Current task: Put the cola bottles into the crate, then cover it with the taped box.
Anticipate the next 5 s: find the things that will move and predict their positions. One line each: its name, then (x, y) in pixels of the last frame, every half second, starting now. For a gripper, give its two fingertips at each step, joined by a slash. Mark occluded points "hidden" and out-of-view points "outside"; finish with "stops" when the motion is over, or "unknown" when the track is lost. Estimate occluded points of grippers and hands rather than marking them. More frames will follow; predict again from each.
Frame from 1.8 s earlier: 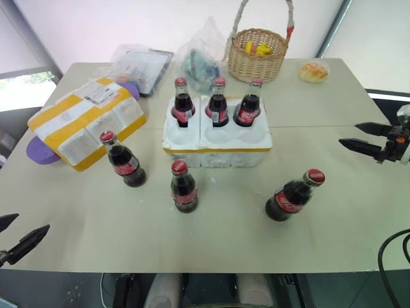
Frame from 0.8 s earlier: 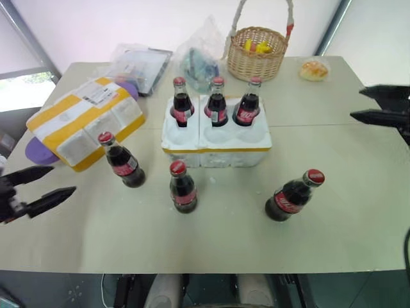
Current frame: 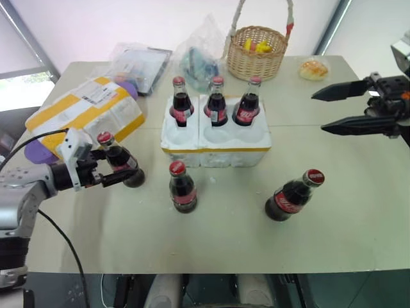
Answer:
glass cola bottle: (126, 163) (126, 164) (123, 142) (145, 102) (199, 97) (220, 103) (222, 123) stops
white foam box with yellow tape: (86, 122) (86, 122) (87, 121) (87, 121) (87, 121) (90, 118) (90, 118) (90, 118) (91, 117) stops
left gripper: (123, 152)/(139, 170) (126, 156)/(140, 171) (130, 135)/(143, 154) (151, 96)/(164, 120) (206, 92)/(215, 114) (228, 96)/(234, 117) (228, 107)/(231, 135) (180, 114)/(179, 143) (158, 136)/(156, 166) (177, 164)/(177, 196) (195, 171)/(194, 203)
right gripper: (311, 98)/(320, 128) (310, 94)/(319, 124) (308, 99)/(315, 129) (308, 104)/(313, 133) (310, 105)/(313, 133) (307, 110)/(308, 138) (309, 108)/(308, 135) (307, 106)/(306, 133) (307, 102)/(307, 130) (308, 97)/(309, 125) (306, 96)/(306, 124)

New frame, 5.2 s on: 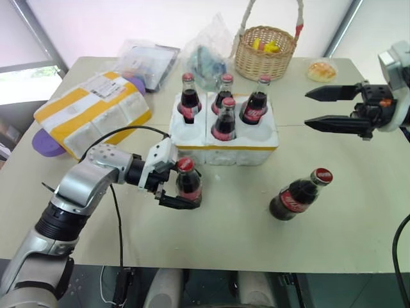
glass cola bottle: (189, 184) (181, 179) (171, 113) (177, 103) (183, 120) (188, 121) stops
glass cola bottle: (299, 195) (299, 195) (300, 196) (300, 196) (298, 195) (299, 196) (301, 196) (300, 195) (308, 178) (318, 156) (331, 112)
left gripper: (201, 175)/(200, 206) (191, 170)/(192, 190) (179, 103)/(186, 122) (186, 95)/(192, 115) (187, 113)/(190, 137) (162, 120)/(162, 146) (152, 138)/(142, 169) (175, 150)/(165, 182) (175, 151)/(166, 182) (173, 149)/(166, 180) (170, 147)/(166, 178)
right gripper: (304, 95)/(304, 123) (303, 98)/(301, 125) (303, 98)/(302, 125) (304, 99)/(302, 126) (304, 100)/(302, 126) (326, 101)/(320, 127) (351, 129)/(340, 153) (332, 192)/(316, 218) (320, 174)/(304, 195) (315, 153)/(299, 172) (314, 113)/(299, 126)

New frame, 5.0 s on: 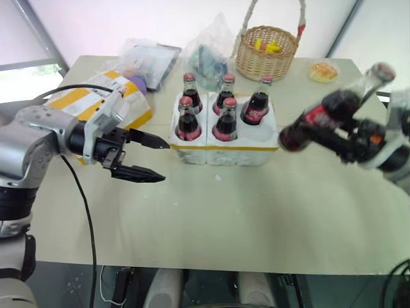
glass cola bottle: (331, 112) (273, 107) (260, 121) stops
white foam box with yellow tape: (93, 116) (93, 116) (90, 116) (90, 116) (90, 116) (88, 116) (90, 114) (87, 110) (76, 35) (185, 29) (226, 58)
left gripper: (170, 147)/(166, 178) (163, 145)/(162, 176) (159, 144)/(160, 175) (116, 148)/(129, 176) (37, 154)/(46, 172) (42, 139)/(51, 158) (46, 135)/(53, 148) (40, 127)/(47, 139) (11, 48)/(18, 62) (109, 27)/(113, 44) (150, 39)/(151, 54)
right gripper: (314, 113)/(299, 126) (264, 107)/(251, 123) (254, 114)/(240, 134) (278, 98)/(268, 124) (293, 98)/(290, 130) (301, 87)/(304, 124) (305, 81)/(306, 119) (304, 89)/(306, 125) (307, 94)/(305, 127) (311, 93)/(306, 126) (316, 96)/(308, 128)

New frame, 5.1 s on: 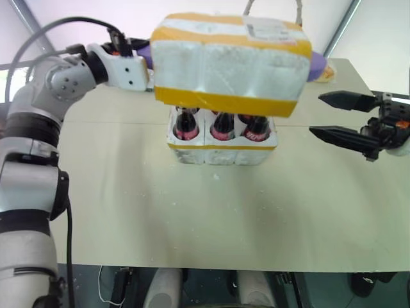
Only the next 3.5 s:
white foam box with yellow tape: (229, 65) (223, 90) (224, 92) (224, 93) (225, 94) (227, 95) (225, 98) (224, 101)
left gripper: (154, 42)/(154, 57) (154, 78)/(154, 92) (154, 83)/(155, 108) (153, 84)/(152, 106) (155, 82)/(154, 102) (159, 80)/(157, 98) (156, 90)/(151, 110) (153, 101)/(145, 123)
right gripper: (318, 97)/(309, 128) (316, 92)/(307, 123) (312, 96)/(304, 126) (312, 97)/(304, 127) (312, 97)/(305, 128) (311, 98)/(305, 129) (309, 99)/(302, 129) (306, 99)/(300, 129)

